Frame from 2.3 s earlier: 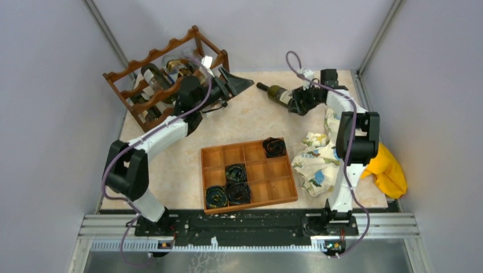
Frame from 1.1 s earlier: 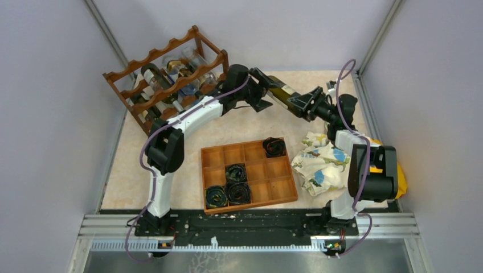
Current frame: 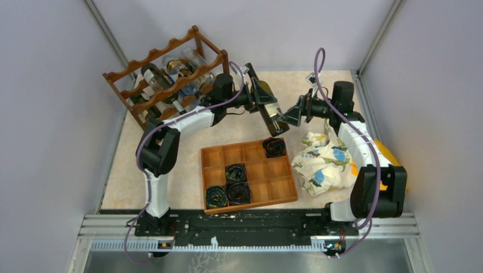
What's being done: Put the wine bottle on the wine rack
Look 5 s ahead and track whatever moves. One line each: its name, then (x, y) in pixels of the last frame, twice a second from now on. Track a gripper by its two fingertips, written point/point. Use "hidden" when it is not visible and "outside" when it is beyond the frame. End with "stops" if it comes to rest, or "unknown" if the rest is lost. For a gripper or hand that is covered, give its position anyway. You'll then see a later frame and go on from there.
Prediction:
dark green wine bottle: (267, 106) (253, 119) (251, 123) (254, 134) (255, 138) (256, 146) (254, 151) stops
robot's left gripper: (269, 106)/(276, 99) (255, 120)/(261, 121) (255, 125)/(258, 126) (260, 137)/(263, 137) (261, 141)/(264, 140) (263, 147)/(266, 146) (263, 154)/(266, 151) (261, 154)/(265, 152) (260, 153)/(265, 154) (257, 151)/(264, 154) (253, 122)/(262, 132)
robot's right gripper: (279, 118)/(288, 111) (289, 122)/(295, 100) (285, 111)/(285, 89) (274, 107)/(271, 95) (269, 112)/(265, 103) (269, 118)/(266, 111) (271, 125)/(268, 119) (276, 128)/(273, 122) (281, 135)/(279, 130) (283, 143)/(280, 138) (284, 145)/(282, 140)

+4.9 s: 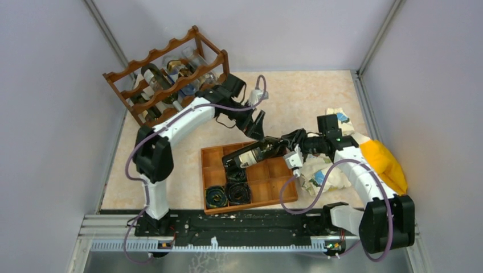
robot's left gripper: (255, 131)/(264, 140) (246, 115)/(255, 129) (252, 131)/(253, 152) (255, 139)/(255, 161) (258, 141)/(257, 160) (259, 143)/(258, 159) (259, 142)/(259, 158) (258, 135)/(260, 156) (260, 139)/(259, 159) (260, 144)/(260, 159) (261, 144)/(261, 160)
robot's right gripper: (284, 143)/(282, 138) (286, 152)/(285, 146) (286, 156)/(285, 150) (285, 157)/(285, 152) (284, 157)/(284, 154) (285, 161)/(286, 155) (286, 161)/(286, 157) (288, 155)/(288, 152) (288, 156)/(288, 152) (289, 156)/(290, 152) (285, 157)/(285, 154)

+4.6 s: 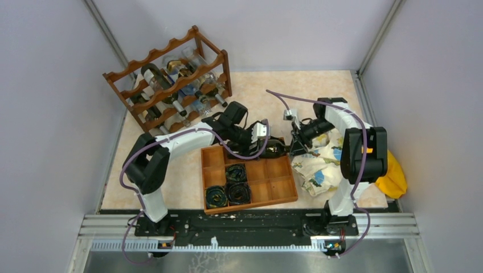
dark green wine bottle: (260, 149) (260, 148) (261, 145) (246, 138) (212, 136) (189, 135) (180, 128) (172, 125) (163, 119) (154, 109) (150, 105)
robot's left gripper: (260, 144)/(260, 159) (261, 144)/(261, 160) (254, 127)/(258, 148) (233, 79)/(249, 99) (198, 49)/(223, 65) (178, 51)/(206, 64) (174, 54)/(202, 68) (173, 54)/(201, 68) (172, 53)/(200, 68) stops
robot's right gripper: (289, 157)/(289, 152) (285, 157)/(285, 154) (290, 151)/(290, 148) (277, 148)/(277, 145) (236, 150)/(237, 146) (210, 156)/(213, 154) (197, 148)/(201, 147) (189, 145)/(193, 144) (177, 139)/(181, 138) (164, 128)/(168, 128) (157, 129)/(162, 129)

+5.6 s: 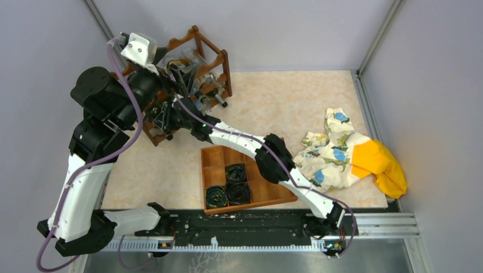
dark green wine bottle: (148, 102) (148, 102) (148, 102) (148, 102) (148, 102) (148, 103) (148, 105) (149, 106) (149, 106) (152, 105) (158, 105)
wooden wine rack with bottles: (169, 85) (169, 85) (169, 85) (169, 85) (169, 85) (169, 85) (169, 85) (169, 85) (170, 85) (173, 86) (179, 87)
robot's left gripper: (168, 49)/(198, 64) (168, 49)/(198, 64) (170, 49)/(199, 63) (168, 50)/(198, 61) (131, 61)/(156, 57) (136, 83)/(151, 82) (149, 94)/(162, 98) (152, 97)/(161, 100) (158, 95)/(161, 97) (167, 96)/(169, 98) (178, 97)/(180, 99)
robot's right gripper: (154, 123)/(159, 122) (155, 125)/(160, 124) (156, 125)/(160, 123) (155, 123)/(160, 121) (156, 124)/(160, 123) (157, 126)/(162, 125) (159, 127)/(163, 126) (159, 127)/(163, 126) (159, 127)/(163, 126) (163, 125)/(167, 125) (171, 126)/(175, 125)

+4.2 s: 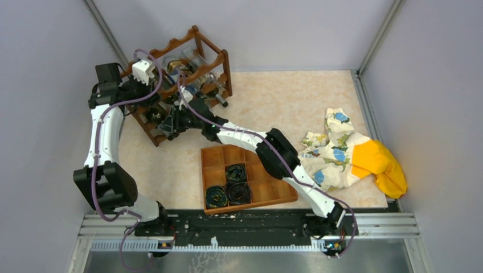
dark green wine bottle: (149, 106) (154, 105) stops
wooden wine rack with bottles: (170, 85) (176, 86) (182, 87) stops
robot's left gripper: (159, 95)/(162, 97) (171, 97)/(174, 99) (177, 94)/(185, 97) (149, 79)/(167, 82) (122, 67)/(146, 68) (124, 67)/(148, 68) (126, 66)/(149, 68) (128, 69)/(151, 70) stops
robot's right gripper: (160, 127)/(164, 126) (166, 126)/(171, 125) (172, 127)/(177, 125) (174, 126)/(179, 124) (171, 123)/(175, 121) (170, 124)/(174, 121) (169, 124)/(174, 122) (171, 127)/(176, 125) (169, 124)/(174, 123) (167, 124)/(172, 122) (162, 119)/(169, 116)

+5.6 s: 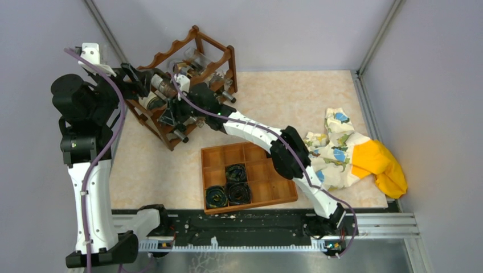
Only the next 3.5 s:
robot's left gripper: (128, 69)/(151, 70) (132, 68)/(157, 70) (154, 68)/(172, 69) (161, 73)/(174, 70) (161, 67)/(174, 66) (159, 69)/(173, 73) (156, 66)/(170, 73) (156, 62)/(169, 70)
robot's right gripper: (160, 119)/(167, 113) (177, 123)/(181, 116) (214, 115)/(219, 101) (275, 76)/(290, 65) (324, 51)/(354, 49) (346, 49)/(381, 51) (354, 38)/(393, 39) (354, 38)/(392, 38)

